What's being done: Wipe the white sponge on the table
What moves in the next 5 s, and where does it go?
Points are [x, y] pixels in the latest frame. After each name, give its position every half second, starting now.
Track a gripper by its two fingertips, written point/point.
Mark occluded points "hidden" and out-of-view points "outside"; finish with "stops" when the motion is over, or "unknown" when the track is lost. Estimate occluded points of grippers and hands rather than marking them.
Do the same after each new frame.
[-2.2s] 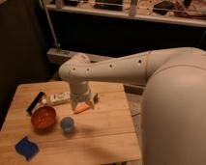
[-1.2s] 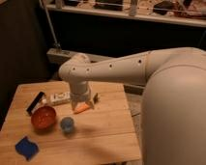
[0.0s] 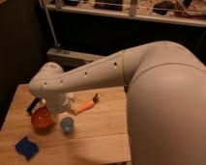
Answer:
robot's right gripper: [52, 121]/[74, 113] [27, 143]/[49, 126] [13, 154]/[34, 133] [9, 158]/[28, 136] [6, 160]/[25, 139] [7, 160]/[25, 139] [15, 160]/[33, 141] [12, 157]/[30, 138] [7, 158]/[25, 138] [10, 158]/[26, 138] [12, 160]/[29, 140]

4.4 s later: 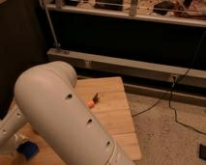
robot's right gripper: [8, 158]/[24, 138] [12, 160]/[29, 140] [13, 159]/[30, 140] [13, 158]/[28, 138] [13, 158]/[27, 138] [14, 158]/[29, 139] [16, 157]/[29, 139] [17, 156]/[30, 139] [17, 156]/[30, 138] stops

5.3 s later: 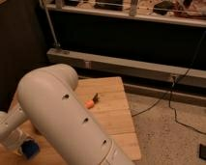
blue sponge: [29, 148] [28, 147] [27, 147] [25, 144] [20, 141] [11, 142] [3, 146] [1, 153] [3, 161] [4, 163] [8, 163]
robot's right gripper: [19, 152]/[27, 141] [17, 152]/[26, 140] [16, 151]/[24, 139] [15, 148]/[23, 136] [11, 144]/[18, 133] [1, 147]/[8, 135] outside outside outside outside outside/[6, 163]

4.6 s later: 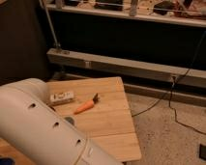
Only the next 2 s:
blue sponge: [5, 163] [9, 163] [21, 163] [31, 156] [32, 151]
robot's right gripper: outside outside/[10, 163] outside/[23, 157] [22, 161]/[29, 148] [21, 156]/[29, 143]

